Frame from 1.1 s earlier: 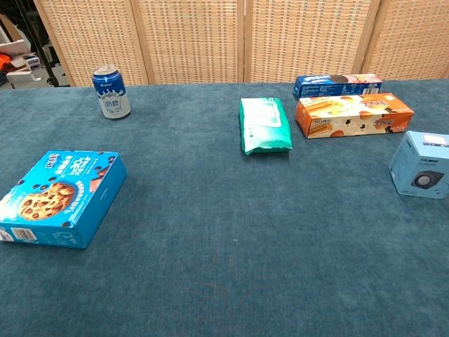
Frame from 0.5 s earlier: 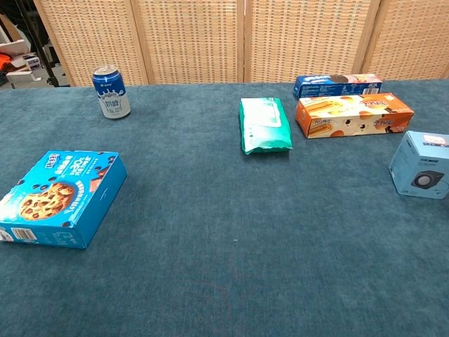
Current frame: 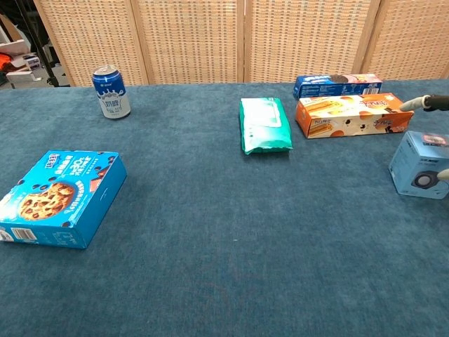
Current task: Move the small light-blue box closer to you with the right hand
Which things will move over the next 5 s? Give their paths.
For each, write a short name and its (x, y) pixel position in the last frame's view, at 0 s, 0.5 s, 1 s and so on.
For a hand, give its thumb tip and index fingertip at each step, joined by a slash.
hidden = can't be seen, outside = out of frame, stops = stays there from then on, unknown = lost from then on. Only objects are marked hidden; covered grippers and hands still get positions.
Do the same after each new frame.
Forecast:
small light-blue speaker box: (424, 164) (421, 163) (406, 171) (382, 220) (374, 218) (371, 209) (370, 208) (366, 208) (364, 222) (365, 214) (358, 205)
right robot hand: (438, 176)/(400, 108) (423, 172)/(398, 129) (409, 177)/(379, 139) (384, 216)/(339, 179) (378, 204)/(326, 146) (389, 200)/(334, 126) (399, 229)/(343, 153) (389, 224)/(343, 168) (390, 224)/(338, 179) (383, 212)/(331, 162) (405, 174)/(348, 117)

